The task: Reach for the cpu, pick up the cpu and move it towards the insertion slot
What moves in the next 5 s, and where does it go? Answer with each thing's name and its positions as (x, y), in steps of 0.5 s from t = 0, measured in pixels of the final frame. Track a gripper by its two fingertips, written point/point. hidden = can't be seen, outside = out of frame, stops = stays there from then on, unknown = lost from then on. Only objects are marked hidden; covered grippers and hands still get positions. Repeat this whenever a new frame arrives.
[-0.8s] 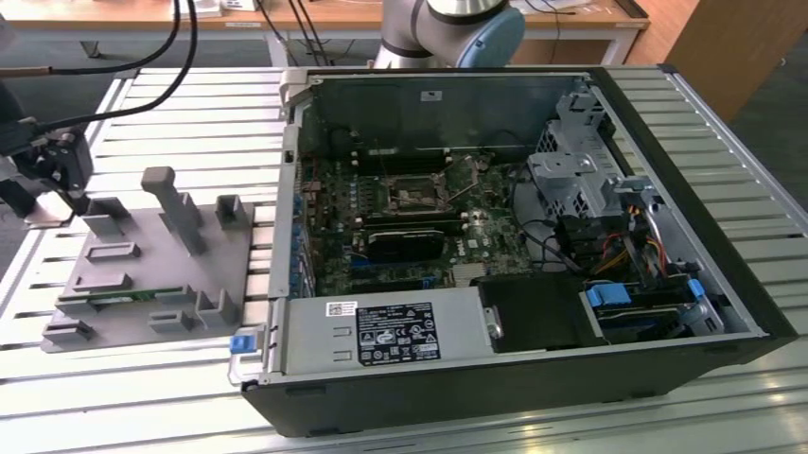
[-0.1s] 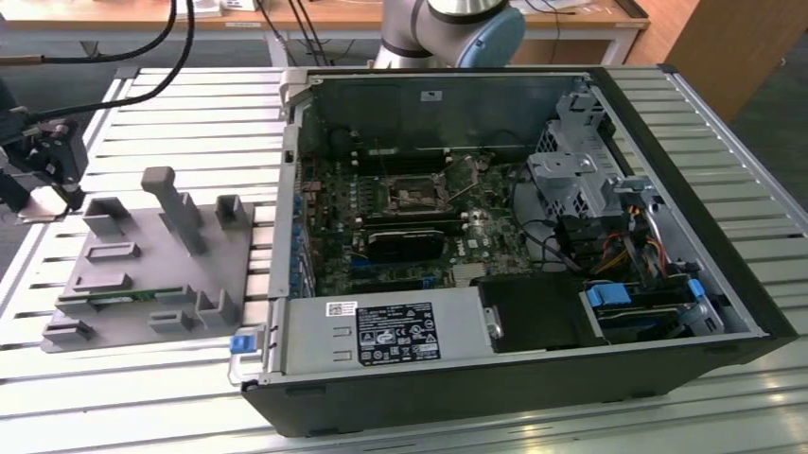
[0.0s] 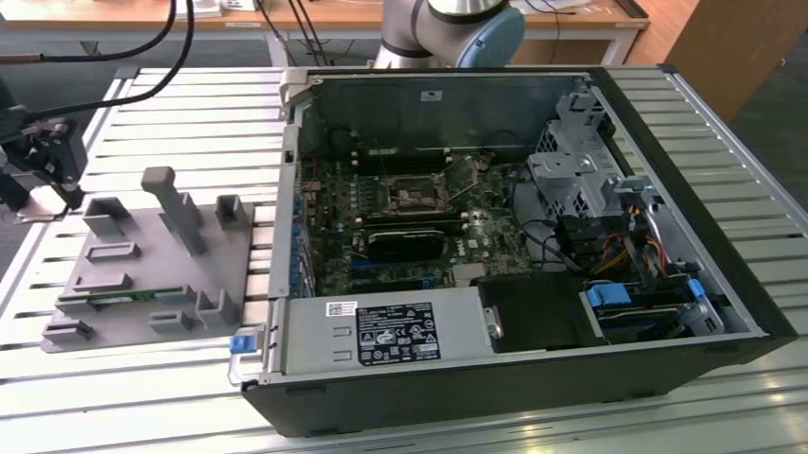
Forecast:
square silver CPU: (43, 206) (38, 200) (32, 196) (27, 192) (20, 185) (13, 177) (7, 169) (1, 161) (0, 157) (0, 153) hidden
gripper: (79, 199)/(32, 201) (75, 194)/(28, 196) (71, 190)/(22, 191) (67, 185)/(18, 187) (61, 179)/(10, 181) (54, 172)/(3, 174) (47, 164)/outside (41, 157)/outside (37, 153)/outside (35, 150)/outside (30, 144)/outside

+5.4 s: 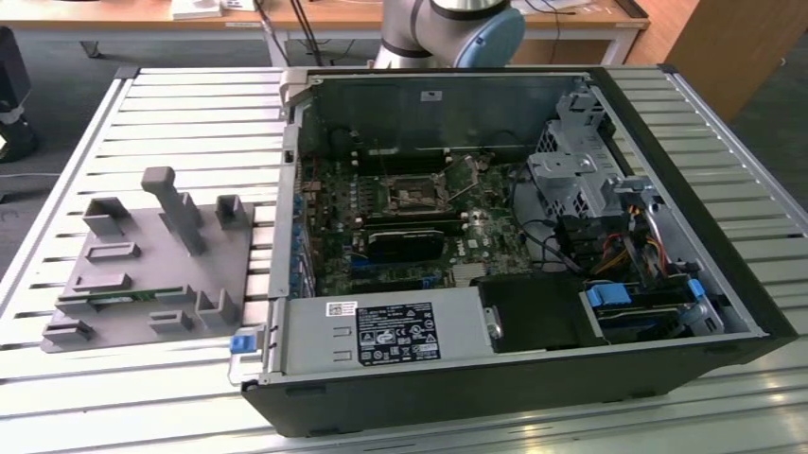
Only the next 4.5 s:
square silver CPU: hidden hidden hidden hidden hidden (0, 110) (5, 110) (14, 110) (21, 110) (27, 110)
gripper: (23, 138)/outside (14, 127)/outside (3, 114)/outside (2, 107)/outside (17, 106)/outside (34, 106)/outside (48, 105)/outside (56, 105)/outside (63, 105)/(4, 106) (69, 105)/(9, 106)

